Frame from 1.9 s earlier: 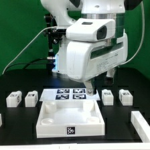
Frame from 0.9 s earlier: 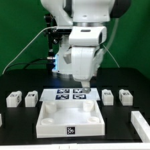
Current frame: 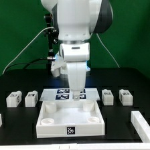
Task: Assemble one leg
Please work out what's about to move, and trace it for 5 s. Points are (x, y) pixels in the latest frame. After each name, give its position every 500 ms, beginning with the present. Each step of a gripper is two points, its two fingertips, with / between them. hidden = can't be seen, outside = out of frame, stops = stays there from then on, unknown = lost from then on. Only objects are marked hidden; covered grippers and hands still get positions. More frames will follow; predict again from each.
white square tabletop: (71, 118) (71, 118) (70, 117) (69, 116) (75, 119) (97, 127) (107, 129) stops
gripper: (75, 100)/(74, 91) (71, 109)/(71, 100) (71, 106)/(71, 103) (71, 105)/(71, 104) (73, 106)/(73, 105) (95, 115)/(95, 114) (103, 117)/(103, 116) (103, 119)/(102, 114) (104, 123)/(100, 112) (103, 122)/(100, 111) (110, 106)/(111, 97)

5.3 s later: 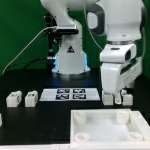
white table leg with tags: (126, 97) (126, 97) (126, 97) (126, 97) (126, 97) (126, 97) (126, 97) (127, 97) (128, 97) (125, 90) (119, 73)
gripper: (121, 102)/(130, 94) (123, 100)/(141, 94) (123, 97)/(144, 94) (126, 92)/(147, 89) (126, 92)/(147, 90) (122, 95)/(142, 93) (120, 99)/(139, 97) (125, 98)/(134, 97) (125, 98)/(134, 97) (123, 90)/(132, 89) (114, 71)/(124, 69)

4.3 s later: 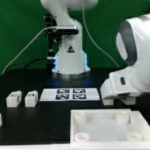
white table leg with tags: (128, 97) (121, 80) (120, 71) (124, 73) (127, 84) (132, 87) (134, 101) (136, 116) (136, 120) (134, 120) (132, 120)
gripper: (125, 98)/(133, 97) (118, 80)/(128, 78) (117, 65)/(128, 63) (118, 70)/(130, 68) (120, 75)/(133, 74) (124, 79)/(137, 78) (128, 101)/(141, 99) (128, 110)/(141, 107) (128, 114)/(141, 112) (123, 116)/(144, 113) (118, 117)/(148, 112)

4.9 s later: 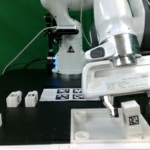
white table leg with tags: (132, 120) (132, 120) (132, 120) (132, 120) (133, 120) (134, 121) (135, 122) (135, 122) stops
gripper: (118, 117)/(148, 112) (118, 118)/(148, 113) (121, 101)/outside (119, 111)/(149, 105) (124, 113)/(149, 108) (127, 112)/(142, 111) (127, 112)/(137, 116) (128, 110)/(137, 117) (128, 112)/outside (123, 114)/outside (132, 113)/(147, 113)

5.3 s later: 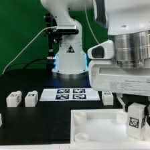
gripper: (132, 112)/(146, 114) (136, 112)/(142, 117) (123, 113)/(147, 119) (119, 117)/outside (124, 117)/outside (130, 115)/(145, 116) (136, 113)/(142, 119) (132, 112)/(146, 121) (121, 115)/outside (122, 116)/(149, 116) (127, 115)/(141, 117)

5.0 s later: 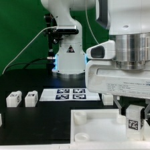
gripper: (127, 115)/(141, 117) (130, 113)/(135, 119) (129, 111)/(137, 121) (120, 114)/(149, 120) (121, 117)/outside (130, 116)/(145, 117) (128, 114)/(138, 119) (131, 112)/(132, 118) (132, 112)/(130, 118) (135, 106)/(133, 119) (142, 97)/(142, 108)

